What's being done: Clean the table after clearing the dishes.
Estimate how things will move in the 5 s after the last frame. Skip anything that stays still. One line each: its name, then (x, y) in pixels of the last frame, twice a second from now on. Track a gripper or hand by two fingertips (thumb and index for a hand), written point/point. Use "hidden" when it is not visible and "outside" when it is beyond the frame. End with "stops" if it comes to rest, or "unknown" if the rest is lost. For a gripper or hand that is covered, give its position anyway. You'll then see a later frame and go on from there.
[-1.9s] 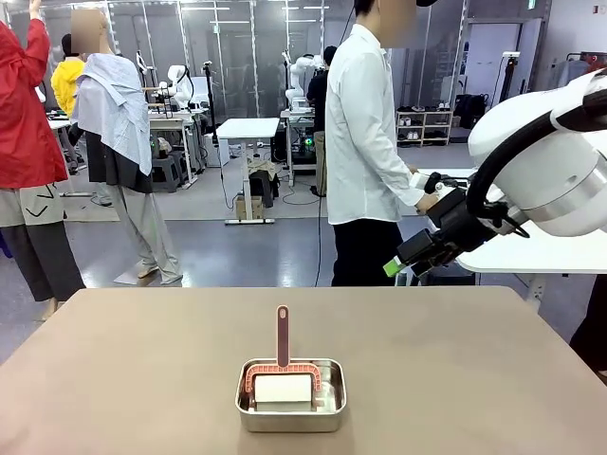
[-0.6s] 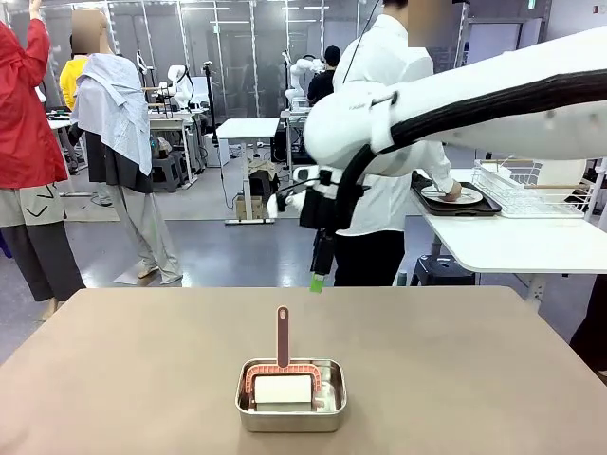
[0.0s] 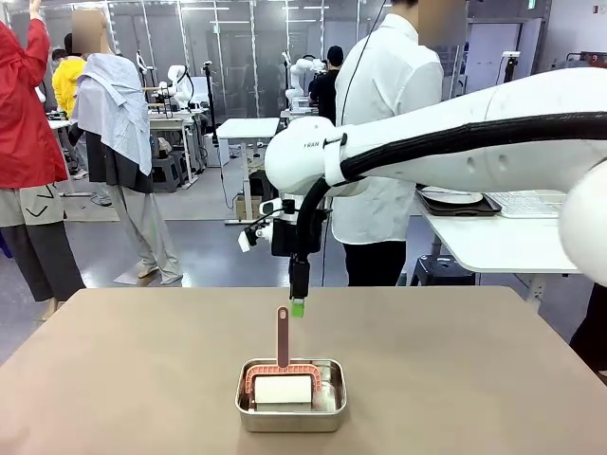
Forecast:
pink lint roller: (284, 371) (284, 371) (284, 371) (284, 371) (284, 371) (287, 348) (292, 308) (345, 285) (376, 303) (380, 306) (374, 322)
metal utensil: hidden hidden hidden hidden (443, 136) hidden hidden hidden (495, 164) (497, 172) (497, 174)
metal utensil: (446, 192) hidden hidden hidden hidden hidden (446, 192) hidden (446, 192) (446, 192) (452, 175)
hand on the left: outside outside (438, 136)/(444, 139) (435, 139)/(441, 143) (435, 140)/(440, 144) outside outside outside (495, 153)/(497, 160) (455, 184)/(448, 190) (456, 168)/(454, 176)
robot's right gripper: (298, 298)/(298, 314) (292, 317)/(292, 328) (290, 326)/(290, 335) (286, 339)/(286, 340) (288, 343)/(288, 344) (287, 342)/(286, 344) (296, 293)/(293, 294) (366, 263)/(360, 260) (405, 299)/(399, 293) (403, 300)/(398, 293) (394, 318)/(387, 312)

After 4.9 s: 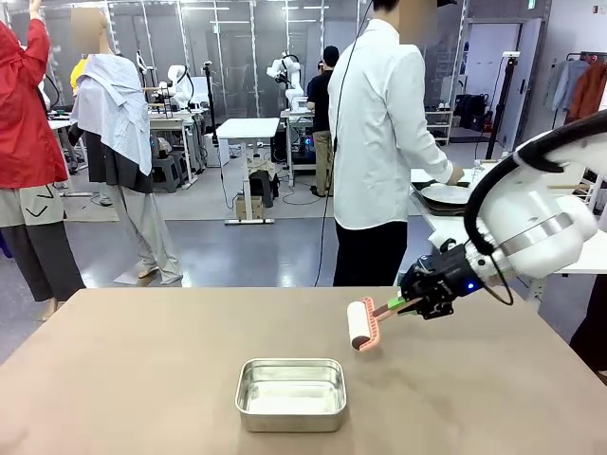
pink lint roller: (377, 318) (363, 335) (376, 337) (425, 336) (468, 336) (506, 334) (525, 328) (530, 319) (533, 314) (533, 314) (521, 304)
white plate: (451, 194) (451, 194) (451, 194) (451, 194) (451, 194) (451, 194) (451, 194) (451, 193) (445, 184) (442, 175) (449, 176)
dark gray dish cloth: hidden (445, 150) (444, 154) (447, 150) (448, 145) (434, 151) (430, 153) (435, 152) (441, 160) (447, 163) (439, 160)
metal utensil: (455, 182) (439, 145) (440, 141) (443, 139) (444, 137) (481, 153) (500, 163) (500, 167) stops
hand on the left: (461, 173)/(457, 182) (436, 145)/(439, 151) (433, 143)/(437, 148) (436, 140)/(440, 144) (439, 140)/(443, 145) (480, 142)/(481, 150) (488, 157)/(488, 166) (467, 180)/(469, 188) (454, 182)/(459, 191) (443, 169)/(448, 178) (443, 169)/(445, 177)
hand on the right: outside (426, 137)/(435, 134) (427, 138)/(436, 138) (430, 136)/(440, 136) (431, 133)/(440, 132) outside outside outside (424, 144)/(432, 145) (428, 153)/(439, 157) (424, 151)/(435, 157)
robot's right gripper: (398, 312)/(392, 305) (384, 329)/(377, 323) (401, 330)/(394, 324) (451, 328)/(443, 323) (488, 323)/(478, 319) (530, 322)/(519, 319) (545, 297)/(532, 295) stops

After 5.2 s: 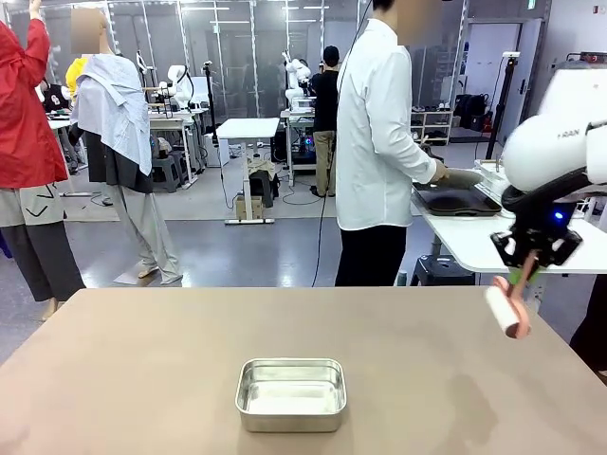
pink lint roller: (513, 298) (432, 295) (356, 306) (313, 327) (311, 334) (302, 353) (286, 365) stops
white plate: (452, 177) hidden hidden (545, 168) (540, 171) stops
robot's right gripper: (530, 281)/(517, 280) (444, 261)/(435, 266) (351, 278)/(346, 285) (316, 308)/(313, 317) (319, 302)/(315, 311) (301, 325)/(299, 334) (287, 338)/(285, 346) (291, 341)/(290, 348) (297, 325)/(296, 351) (297, 318)/(296, 345) (304, 311)/(301, 340)

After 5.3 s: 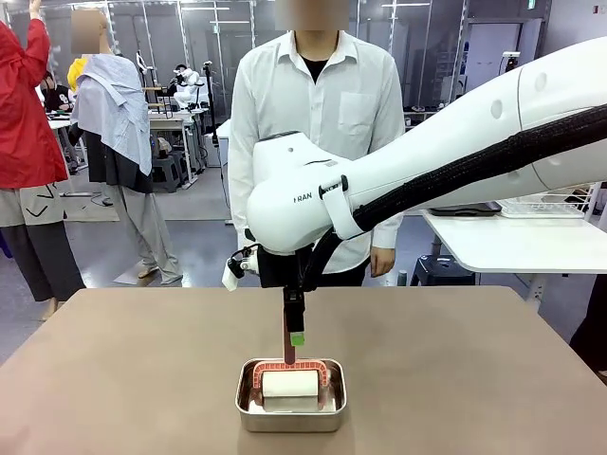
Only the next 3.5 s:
hand on the left: (255, 266)/(252, 276) (254, 278)/(251, 287) (246, 282)/(241, 290) (235, 283)/(229, 292) (231, 283)/(226, 293) (232, 284)/(226, 294) (226, 284)/(220, 293) (219, 283)/(213, 293)
hand on the right: (373, 268)/(374, 277) (354, 280)/(359, 289) (344, 282)/(350, 291) (338, 282)/(343, 292) (336, 282)/(341, 292) (335, 283)/(341, 293) (329, 283)/(335, 292) (323, 282)/(329, 292)
robot's right gripper: (300, 313)/(298, 342) (299, 313)/(297, 342) (299, 313)/(298, 342) (342, 266)/(328, 276) (497, 293)/(491, 270) outside outside outside

